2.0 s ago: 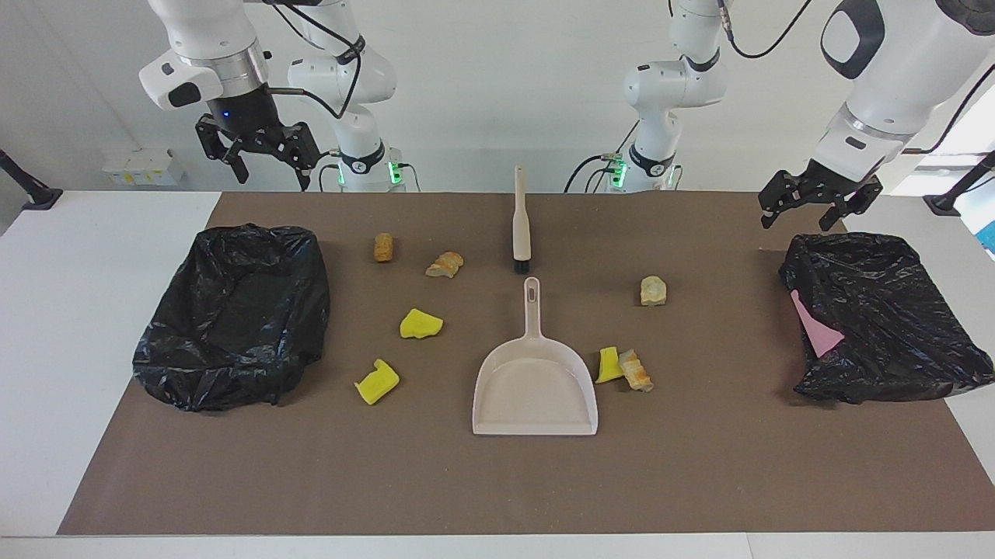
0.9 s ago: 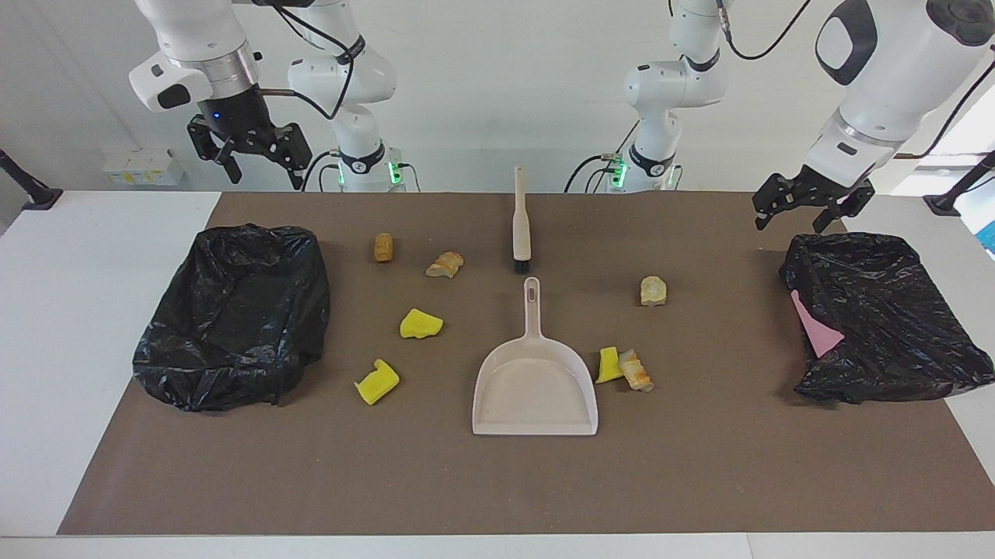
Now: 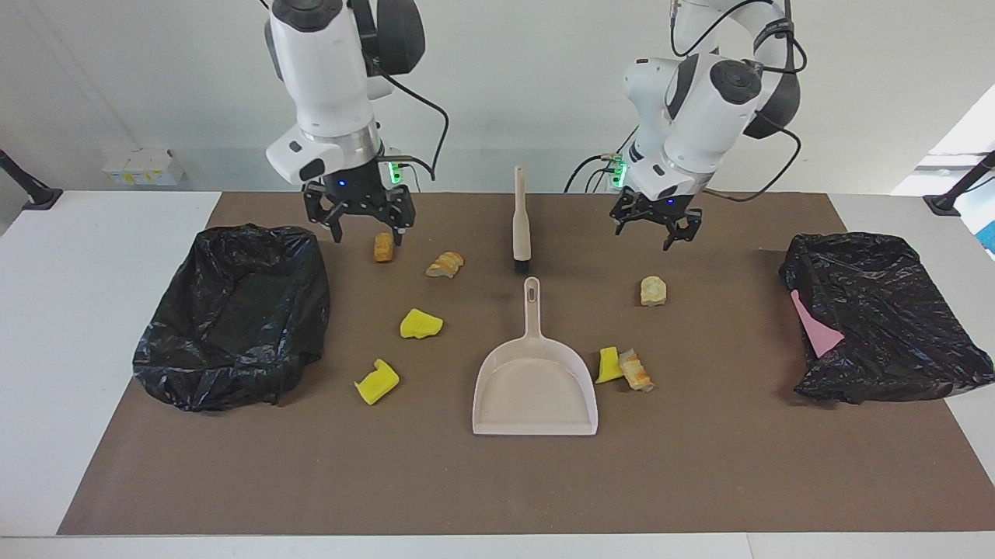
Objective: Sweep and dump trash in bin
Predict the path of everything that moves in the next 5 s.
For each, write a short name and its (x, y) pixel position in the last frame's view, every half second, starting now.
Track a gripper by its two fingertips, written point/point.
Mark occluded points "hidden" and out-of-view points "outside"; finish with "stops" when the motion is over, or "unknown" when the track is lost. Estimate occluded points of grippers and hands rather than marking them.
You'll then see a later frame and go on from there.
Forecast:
beige dustpan: (535, 382) (535, 382) (535, 382) (535, 382) (534, 383) (530, 386) (526, 397) (530, 392) (529, 366) (519, 345) (518, 339)
beige hand brush with black bristles: (521, 227) (521, 227) hidden hidden hidden hidden hidden (549, 250) (597, 260) (644, 260) (667, 261)
robot's left gripper: (622, 233)/(666, 247) (555, 220)/(595, 233) (517, 208)/(554, 219) (504, 197)/(538, 206) (504, 196)/(538, 206) (506, 198)/(532, 204) (512, 202)/(527, 205) (541, 223)/(552, 224) (582, 229)/(594, 228) (624, 231)/(634, 227) (637, 234)/(645, 229)
robot's right gripper: (338, 237)/(393, 240) (438, 288)/(487, 292) (494, 303)/(539, 305) (509, 318)/(547, 318) (520, 322)/(546, 322) (523, 325)/(537, 325) (504, 332)/(519, 330) (481, 335)/(494, 328) (471, 337)/(476, 325) (453, 333)/(455, 320) (460, 336)/(460, 323)

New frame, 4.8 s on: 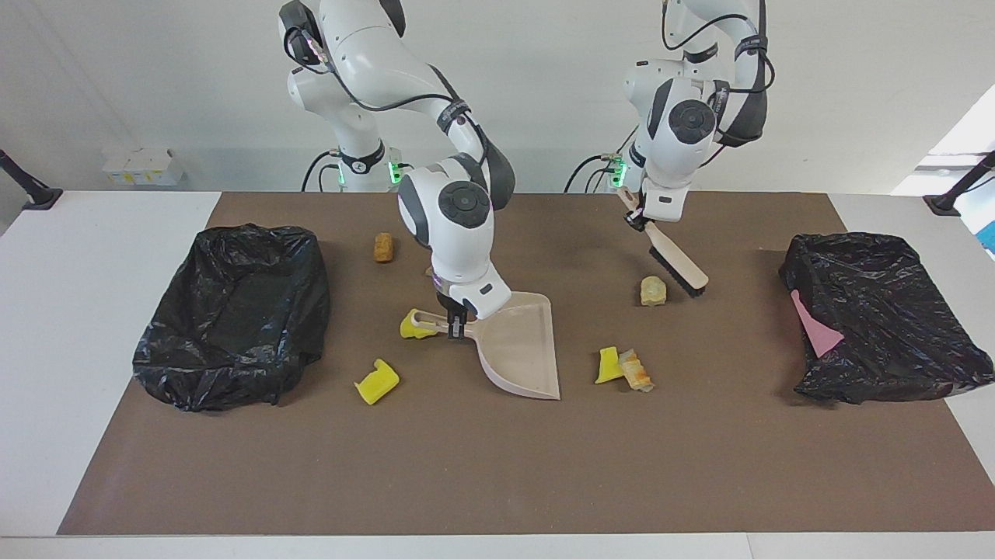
beige dustpan: (515, 342) (525, 334) (530, 332) (530, 332) (530, 332) (530, 332) (530, 332) (530, 332) (530, 332) (526, 333) (486, 329)
beige hand brush with black bristles: (672, 255) (656, 275) (659, 308) (647, 328) (583, 313) (603, 312) (623, 304) (603, 283) (564, 275) (575, 286) (584, 279)
pale bread chunk: (653, 290) (642, 300) (625, 324) (616, 322) (564, 298) (560, 298) (560, 298) (560, 298) (541, 302) (527, 305) (491, 299)
small yellow sponge piece: (608, 365) (608, 365) (608, 365) (608, 365) (522, 341) (511, 334) (507, 329) (507, 329) (507, 329) (502, 330) (463, 327)
orange-striped bread piece: (634, 370) (634, 370) (634, 370) (633, 370) (556, 347) (540, 341) (532, 337) (532, 337) (531, 337) (527, 340) (490, 337)
robot's left gripper: (639, 230)/(648, 224) (626, 251)/(635, 247) (632, 279)/(642, 277) (629, 297)/(640, 297) (578, 280)/(589, 282) (570, 277)/(581, 279) (605, 269)/(617, 268) (578, 252)/(588, 249) (540, 246)/(550, 246) (561, 258)/(572, 258) (572, 252)/(582, 251)
robot's right gripper: (455, 337)/(457, 323) (469, 334)/(468, 322) (472, 333)/(471, 320) (473, 333)/(471, 320) (473, 333)/(471, 320) (472, 333)/(471, 320) (472, 333)/(471, 320) (472, 333)/(471, 320) (472, 333)/(471, 320) (470, 334)/(468, 321) (427, 335)/(426, 322)

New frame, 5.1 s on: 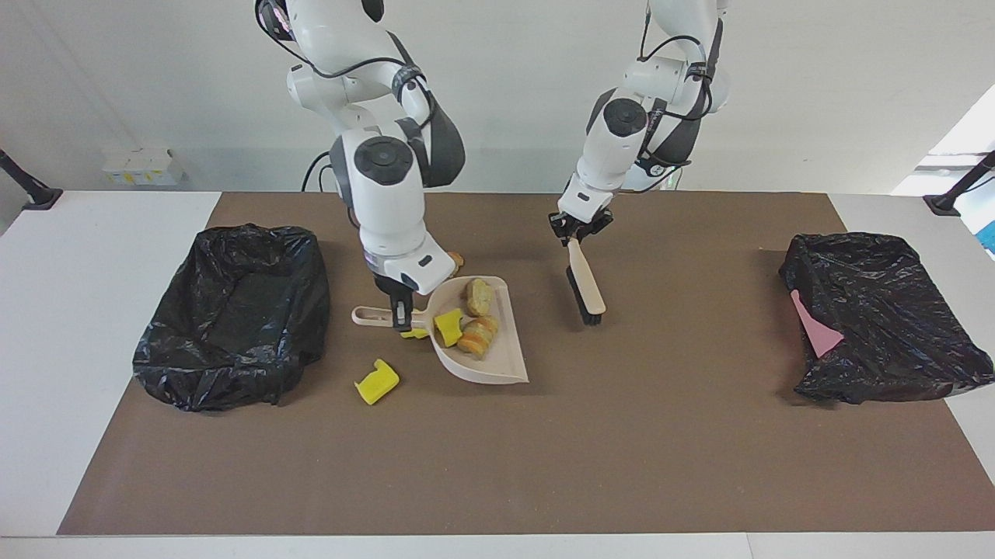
beige dustpan: (473, 328) (342, 294) (246, 284) (189, 284) (207, 275) (197, 269) (174, 256) (262, 289) (370, 342) (450, 370) (522, 392)
beige hand brush with black bristles: (583, 275) (545, 241) (544, 237) (543, 235) (543, 234) (543, 234) (543, 234) (543, 234) (543, 234) hidden hidden
pale bread chunk: (479, 297) (359, 261) (269, 253) (215, 256) (253, 256) (281, 262) (283, 264) hidden (283, 264) stops
small yellow sponge piece: (449, 326) (323, 292) (231, 284) (179, 284) (232, 280) (254, 277) (252, 288) hidden (252, 289) stops
orange-striped bread piece: (477, 335) (353, 302) (260, 292) (207, 293) (261, 293) (272, 295) (272, 296) hidden (272, 297) stops
robot's left gripper: (563, 244)/(573, 243) (530, 212)/(540, 211) (526, 213)/(539, 211) (545, 241)/(581, 234) (588, 280)/(628, 278) (652, 293)/(697, 294) (704, 268)/(754, 270) (733, 222)/(786, 223) (743, 213)/(797, 214) (768, 214)/(820, 212) (766, 211)/(819, 210)
robot's right gripper: (403, 329)/(403, 315) (268, 298)/(269, 284) (151, 287)/(153, 273) (104, 284)/(105, 270) (139, 261)/(142, 247) (130, 248)/(132, 234) (101, 222)/(105, 208) (190, 248)/(197, 236) (321, 295)/(334, 285) (431, 314)/(447, 310) (510, 322)/(525, 322)

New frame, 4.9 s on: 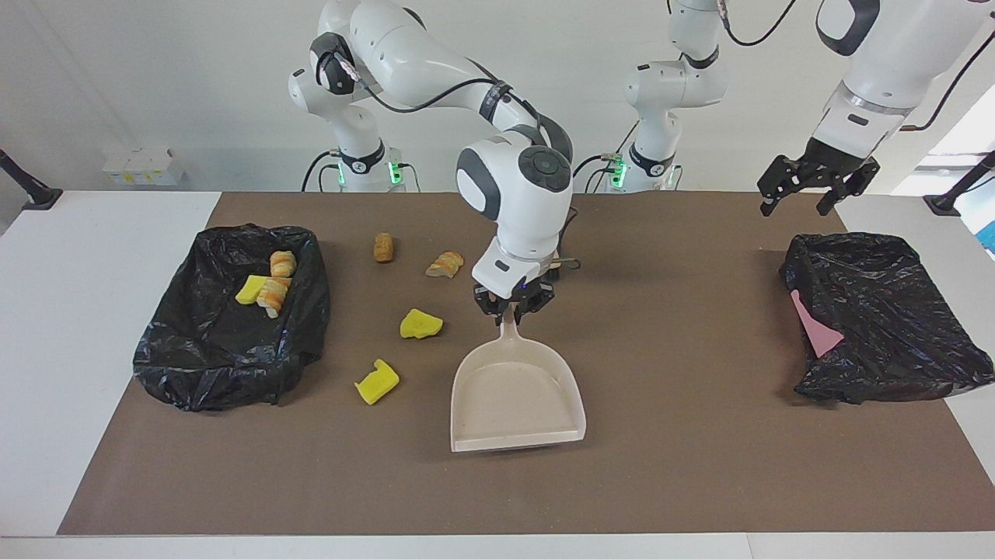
beige dustpan: (516, 393) (553, 388) stops
robot's left gripper: (768, 212)/(820, 211) (773, 203)/(828, 205) (770, 210)/(824, 211) (758, 211)/(813, 213) (754, 209)/(808, 211) (746, 213)/(800, 216) (691, 247)/(744, 254) (634, 281)/(685, 289) (589, 310)/(637, 317) (545, 307)/(592, 316) (534, 311)/(578, 318)
robot's right gripper: (498, 322)/(514, 321) (537, 323)/(552, 322) (546, 325)/(560, 325) (543, 328)/(561, 328) (525, 308)/(572, 310) (501, 234)/(547, 234) (512, 201)/(553, 198) (521, 203)/(557, 199) (518, 204)/(553, 200) (526, 206)/(546, 203) (529, 204)/(539, 203)

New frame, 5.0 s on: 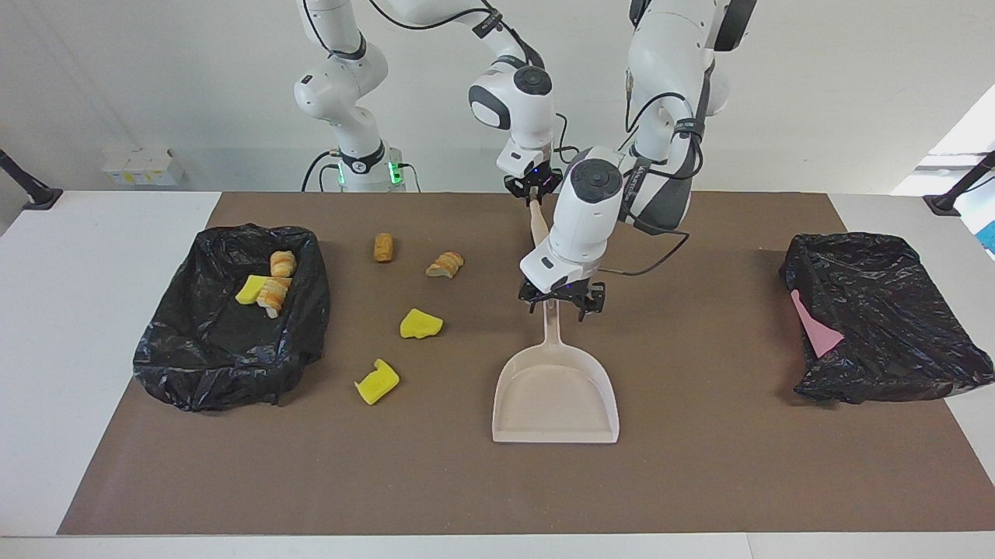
beige dustpan: (555, 390) (555, 390) (552, 394) (585, 399) (628, 387) (637, 371) (614, 336) (590, 306) (551, 289) (540, 290) (541, 294)
beige hand brush with black bristles: (539, 231) (507, 221) (442, 214) (380, 220) (371, 218) (392, 230) (426, 251) (444, 260) (455, 265) (480, 258) (514, 245)
small brown bread roll: (382, 247) (382, 247) (382, 247) (382, 247) (384, 248) (395, 255) (429, 277) (454, 291) (461, 295) (479, 301) (502, 310)
tan croissant piece: (445, 266) (445, 266) (445, 266) (445, 266) (445, 266) (446, 266) (452, 266) (465, 267) (472, 269) (490, 265) (511, 262)
robot's left gripper: (534, 311)/(578, 318) (530, 314)/(560, 318) (546, 319)/(561, 321) (583, 318)/(599, 320) (657, 303)/(674, 309) (685, 303)/(700, 314) (679, 291)/(689, 304) (653, 270)/(660, 282) (614, 265)/(618, 276) (605, 269)/(608, 280) (604, 277)/(607, 288)
robot's right gripper: (529, 205)/(539, 203) (499, 188)/(509, 188) (453, 179)/(463, 182) (401, 184)/(410, 190) (388, 183)/(396, 189) (412, 199)/(420, 205) (446, 219)/(454, 224) (464, 224)/(473, 228) (476, 231)/(484, 235) (494, 218)/(504, 221) (530, 204)/(540, 205)

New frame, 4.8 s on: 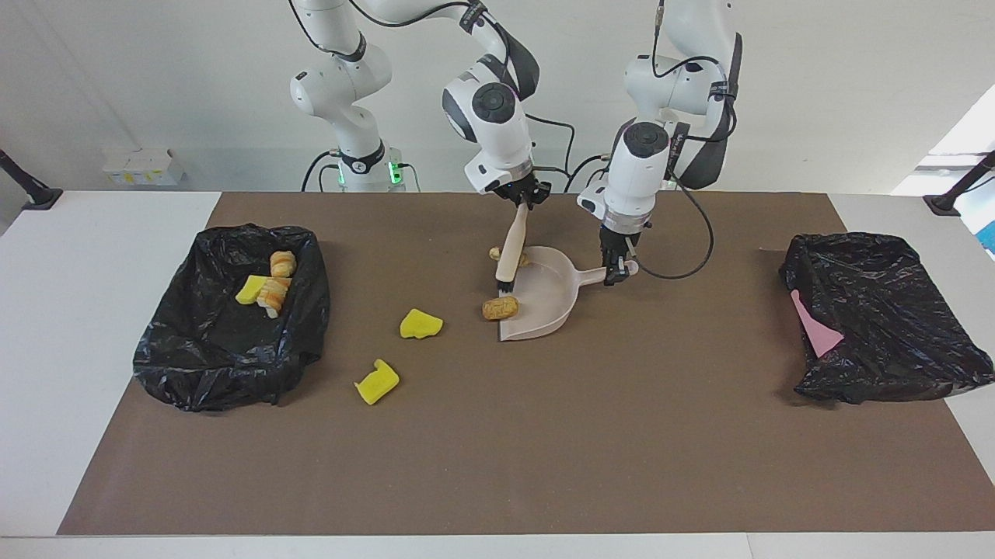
beige dustpan: (541, 292) (541, 298) (541, 303) (542, 308) (540, 308) (535, 306) (530, 303) (530, 303) (545, 310) (573, 317) (633, 311)
beige hand brush with black bristles: (513, 245) (516, 244) (441, 290) (373, 330) (349, 350) (386, 340) (451, 310) (494, 286) (491, 266) (496, 244) (519, 228)
small brown bread roll: (499, 309) (510, 314) (514, 320) (519, 326) (519, 328) (517, 326) (515, 323) (550, 310) (568, 318) (598, 326) (660, 323)
tan croissant piece: (508, 258) (518, 272) (515, 273) (512, 276) (509, 277) (504, 276) (498, 275) (509, 271) (526, 275) (553, 279) (610, 271)
yellow sponge wedge: (420, 323) (420, 323) (420, 323) (420, 323) (420, 323) (439, 316) (476, 302) (514, 286) (528, 293) (551, 300) (608, 294)
notched yellow sponge piece: (376, 382) (376, 382) (376, 382) (376, 382) (379, 381) (415, 365) (480, 335) (523, 311) (538, 318) (564, 326) (625, 322)
robot's left gripper: (605, 274)/(608, 285) (605, 279)/(608, 290) (605, 280)/(609, 291) (605, 279)/(610, 290) (603, 276)/(610, 287) (591, 269)/(598, 279) (588, 268)/(595, 278) (587, 269)/(594, 279) (597, 276)/(603, 287) (638, 290)/(645, 301) (703, 281)/(711, 294)
robot's right gripper: (521, 206)/(531, 207) (518, 205)/(529, 206) (447, 252)/(458, 253) (366, 283)/(378, 284) (334, 308)/(346, 309) (370, 297)/(381, 297) (433, 269)/(443, 267) (476, 246)/(486, 243) (475, 230)/(486, 228) (480, 205)/(492, 205) (514, 186)/(524, 186)

